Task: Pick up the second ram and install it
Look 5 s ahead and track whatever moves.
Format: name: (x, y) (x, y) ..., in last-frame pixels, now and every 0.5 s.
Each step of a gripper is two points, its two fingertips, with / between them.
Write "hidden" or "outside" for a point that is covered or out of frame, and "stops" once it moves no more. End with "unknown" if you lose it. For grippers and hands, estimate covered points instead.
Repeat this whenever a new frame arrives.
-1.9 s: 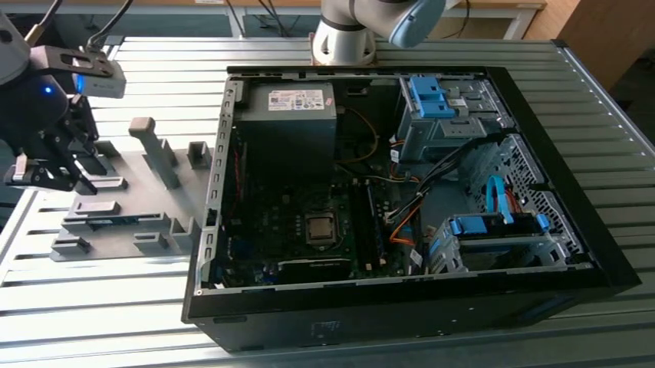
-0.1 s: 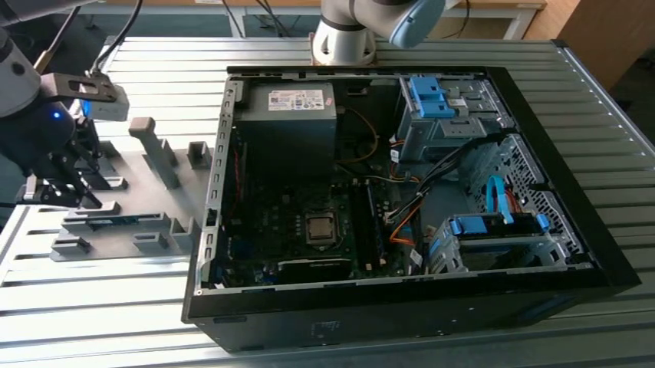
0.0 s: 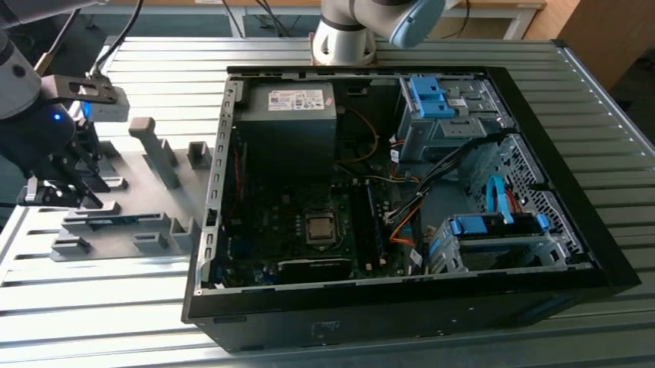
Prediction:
gripper: (106, 198)/(98, 216) (106, 207)/(101, 218) (108, 212)/(104, 221) (109, 215)/(105, 224) (110, 219)/(107, 228) (111, 220)/(107, 229) (111, 221)/(108, 230) stops

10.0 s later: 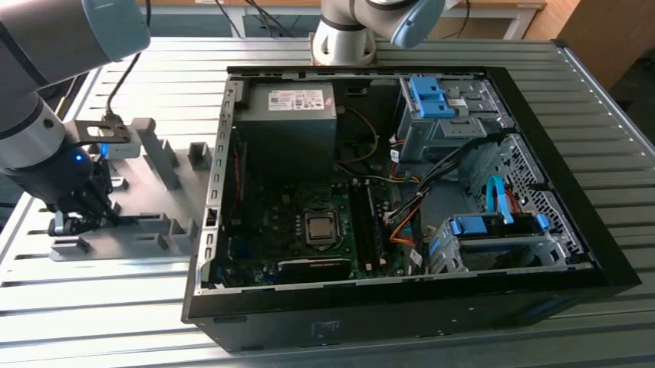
dark green RAM stick: (114, 222) (114, 222) (114, 222) (113, 221) (111, 219) (110, 218) (106, 214) (104, 211) (103, 209) stops
gripper: (113, 230)/(113, 232) (113, 230)/(113, 232) (113, 230)/(113, 232) (112, 229)/(112, 231) (111, 227)/(110, 230) (110, 226)/(109, 229) (109, 225)/(108, 228) (104, 220)/(104, 222) (103, 218)/(102, 221) stops

